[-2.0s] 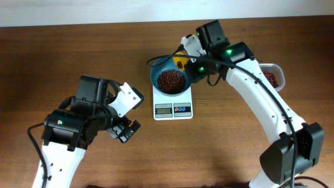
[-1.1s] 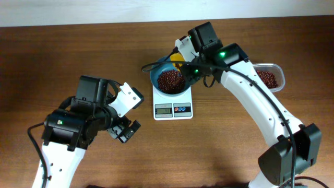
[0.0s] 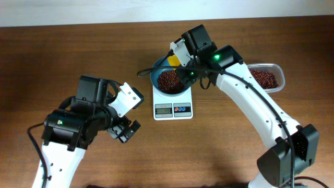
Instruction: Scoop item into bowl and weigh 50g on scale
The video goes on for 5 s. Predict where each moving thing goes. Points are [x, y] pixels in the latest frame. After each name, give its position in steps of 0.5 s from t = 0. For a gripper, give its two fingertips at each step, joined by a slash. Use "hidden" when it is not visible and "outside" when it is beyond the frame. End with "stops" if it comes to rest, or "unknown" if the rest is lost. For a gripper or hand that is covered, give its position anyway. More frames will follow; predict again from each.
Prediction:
yellow measuring scoop: [178, 62] [180, 64] [177, 61] [185, 54] [186, 54] [185, 53] [185, 51] [213, 23] [305, 24] hidden hidden
robot's right gripper: [183, 72]/[183, 72] [182, 72]/[182, 72] [179, 67]/[179, 67] [185, 60]/[185, 60] [188, 61]/[188, 61] [185, 68]/[185, 67] [190, 66]/[190, 66] [206, 32]/[207, 32] [310, 43]/[310, 43] [291, 60]/[291, 60] [264, 67]/[264, 67]

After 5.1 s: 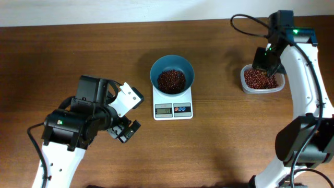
yellow measuring scoop: hidden hidden hidden hidden [260, 78] [260, 77] [275, 80] [267, 75] hidden [253, 76] [246, 66]
robot's right gripper: [264, 70]/[264, 70] [261, 78]/[261, 78] [252, 78]/[252, 78] [245, 82]/[246, 82] [258, 83]/[258, 83] [259, 82]/[259, 82] [273, 85]/[273, 85] [264, 78]/[264, 78] [252, 80]/[252, 80] [257, 80]/[257, 80] [258, 77]/[258, 77]

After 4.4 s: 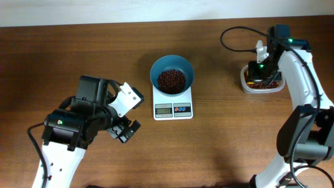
yellow measuring scoop: [254, 78] [247, 68] [240, 57] [229, 49] [200, 54] [185, 57] [182, 58] [219, 39] [270, 13] hidden hidden
robot's right gripper: [254, 80]/[254, 80] [256, 76]/[256, 76] [264, 79]/[264, 79] [225, 51]/[225, 51] [200, 55]/[200, 54] [187, 66]/[187, 66] [187, 66]/[187, 66] [205, 46]/[205, 46] [275, 32]/[276, 32] [333, 69]/[333, 69] [330, 114]/[330, 114]

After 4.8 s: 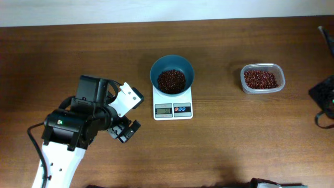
yellow measuring scoop: hidden hidden hidden [242, 107] [238, 115] [240, 122] [245, 130] [248, 134] stops
robot's right gripper: [329, 100]/[330, 100] [326, 130]/[327, 131] [259, 104]/[259, 104] [234, 112]/[234, 112] [227, 122]/[231, 126] [230, 117]/[243, 132] [250, 120]/[266, 139] [245, 93]/[262, 108] [257, 72]/[275, 84] [240, 89]/[264, 90] [242, 115]/[271, 112]

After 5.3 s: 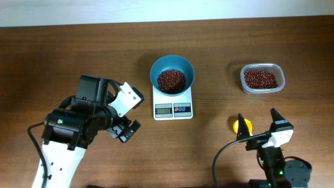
robot's left gripper: [119, 104]/[139, 125] [119, 104]/[139, 125] [119, 104]/[139, 125] [119, 104]/[139, 125] [119, 104]/[139, 125] [119, 104]/[139, 125] [119, 104]/[139, 125] [119, 107]/[138, 128] [115, 106]/[136, 129] [97, 111]/[125, 128] [92, 117]/[121, 125]
robot's right gripper: [240, 114]/[270, 109] [234, 115]/[263, 110] stops

